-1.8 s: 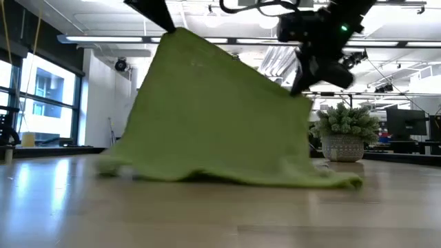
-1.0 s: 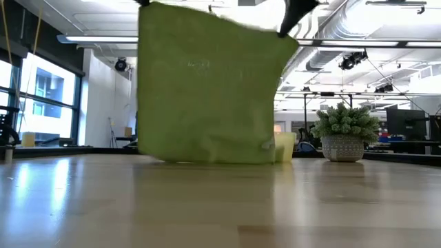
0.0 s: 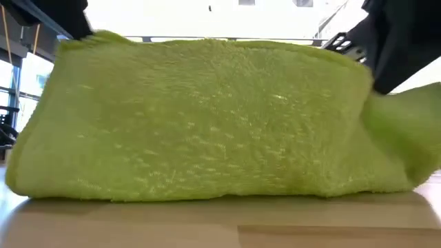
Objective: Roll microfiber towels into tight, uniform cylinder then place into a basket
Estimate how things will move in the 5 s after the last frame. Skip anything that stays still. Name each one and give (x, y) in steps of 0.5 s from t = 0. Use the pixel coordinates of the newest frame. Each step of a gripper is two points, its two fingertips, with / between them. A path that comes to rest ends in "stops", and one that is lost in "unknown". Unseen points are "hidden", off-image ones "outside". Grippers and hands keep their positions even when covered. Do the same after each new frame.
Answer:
green microfiber towel: (217, 121) (215, 136) (212, 150) (210, 159) (208, 160) (206, 162) (205, 165) (211, 168) (221, 169) (229, 169) (248, 172)
robot's left gripper: (89, 17)/(89, 17) (121, 88)/(121, 88) (131, 118)/(131, 118) (132, 111)/(132, 111) (130, 112)/(130, 112) (131, 113)/(131, 113) (133, 114)/(133, 114) (122, 114)/(125, 120) (156, 127)/(162, 130) (154, 139)/(146, 145) (193, 186)/(191, 189)
robot's right gripper: (377, 89)/(377, 89) (301, 130)/(301, 130) (283, 134)/(283, 134) (276, 134)/(276, 134) (271, 139)/(271, 139) (275, 141)/(269, 134) (282, 133)/(278, 131) (302, 167)/(297, 163) (299, 160)/(290, 150) (294, 146)/(290, 139) (317, 146)/(316, 139)

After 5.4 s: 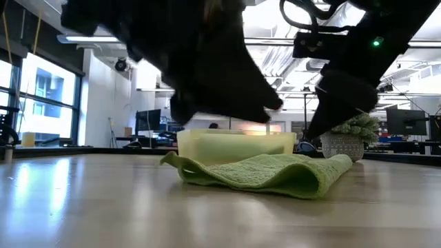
green microfiber towel: (263, 174) (263, 174) (307, 174) (333, 174) (333, 174) (333, 174) (334, 174) (335, 174) (336, 175) (331, 168) (320, 162)
robot's left gripper: (271, 110)/(282, 97) (199, 140)/(198, 139) (205, 180)/(210, 179) (251, 119)/(252, 110) (261, 112)/(263, 112) (254, 152)/(248, 159) (263, 158)/(253, 173) (266, 169)/(261, 181) (259, 178)/(262, 181) (267, 174)/(267, 174) (275, 133)/(275, 132)
robot's right gripper: (308, 137)/(310, 131) (285, 150)/(291, 145) (291, 170)/(293, 160) (310, 140)/(307, 130) (386, 140)/(374, 131) outside/(407, 150) outside/(396, 136) outside/(389, 175) outside/(424, 193) (436, 176)/(436, 176) (393, 144)/(393, 144)

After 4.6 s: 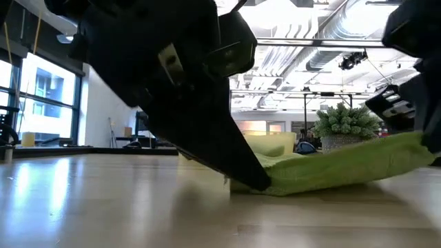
green microfiber towel: (329, 167) (318, 161) (310, 167) (310, 170) (312, 169) (311, 171) (309, 171) (307, 170) (308, 170) (311, 171) (307, 173)
robot's left gripper: (266, 173)/(266, 172) (277, 126)/(277, 126) (258, 145)/(258, 145) (254, 161)/(254, 161) (253, 165)/(253, 165) (254, 165)/(254, 165) (251, 153)/(256, 152) (288, 97)/(295, 89) (261, 166)/(268, 169) (259, 172)/(267, 174) (259, 171)/(267, 174)
robot's right gripper: (427, 152)/(426, 152) (383, 146)/(383, 146) (364, 164)/(364, 164) (363, 165)/(361, 165) (406, 106)/(380, 117) (367, 162)/(353, 162) (371, 175)/(357, 172) (373, 176)/(359, 173) (374, 176)/(360, 174) (381, 131)/(361, 133) (389, 185)/(355, 172)

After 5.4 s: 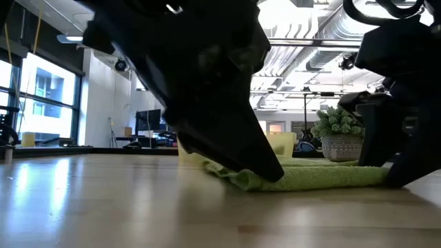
green microfiber towel: (303, 174) (312, 172) (313, 169) (284, 161) (280, 163) (275, 164) (267, 164) (253, 162) (245, 162) (249, 163) (253, 156)
robot's left gripper: (264, 177)/(273, 174) (269, 129)/(278, 117) (268, 95)/(276, 81) (259, 90)/(264, 87) (254, 116)/(257, 120) (248, 158)/(253, 165) (263, 165)/(264, 165) (233, 174)/(233, 173) (229, 180)/(229, 180) (222, 189)/(222, 188) (203, 154)/(201, 147)
robot's right gripper: (387, 202)/(362, 189) (380, 201)/(379, 200) (385, 173)/(385, 173) (343, 177)/(343, 177) (338, 177)/(338, 177) (335, 176)/(335, 176) (347, 164)/(343, 170) (366, 127)/(337, 124) (355, 166)/(316, 154) (337, 171)/(330, 169) (350, 141)/(350, 141)

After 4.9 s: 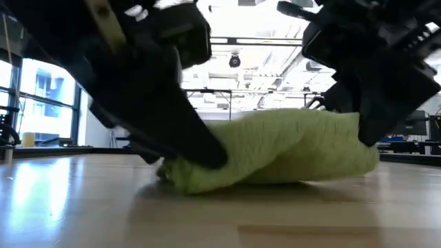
green microfiber towel: (269, 149) (237, 164) (235, 176) (236, 177) (236, 176) (228, 178) (214, 178) (214, 174) (232, 163) stops
robot's left gripper: (220, 157)/(219, 154) (197, 62)/(187, 32) (195, 125)/(189, 109) (174, 182)/(167, 175) (177, 182)/(171, 176) (177, 182)/(171, 176) (181, 176)/(175, 168) (181, 95)/(170, 70) (199, 80)/(196, 59) (184, 123)/(176, 125) (171, 145)/(166, 149)
robot's right gripper: (359, 146)/(358, 146) (348, 194)/(348, 194) (337, 201)/(337, 201) (342, 168)/(326, 175) (351, 105)/(312, 99) (327, 183)/(293, 167) (314, 190)/(293, 179) (306, 189)/(305, 188) (308, 167)/(308, 167) (308, 168)/(308, 169) (303, 169)/(303, 169)

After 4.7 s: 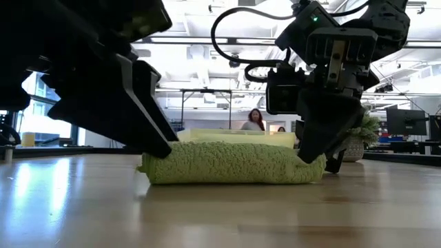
green microfiber towel: (232, 163) (232, 166) (224, 172) (219, 153) (217, 153) (215, 157) (211, 159) (201, 161) (187, 163) (181, 164) (175, 162)
robot's left gripper: (177, 132)/(168, 137) (165, 167)/(164, 169) (135, 179)/(135, 178) (127, 156)/(127, 155) (120, 157)/(121, 156) (84, 164)/(84, 163) (92, 165)/(92, 164) (96, 164)/(96, 163) (100, 162)/(100, 161) (100, 150)/(98, 128) (119, 71)/(113, 49)
robot's right gripper: (306, 168)/(306, 168) (297, 170)/(297, 170) (324, 160)/(305, 168) (315, 167)/(286, 148) (318, 169)/(291, 150) (300, 124)/(283, 114) (342, 120)/(304, 114) (313, 178)/(282, 159) (280, 176)/(260, 160) (281, 187)/(268, 178) (278, 187)/(277, 187)

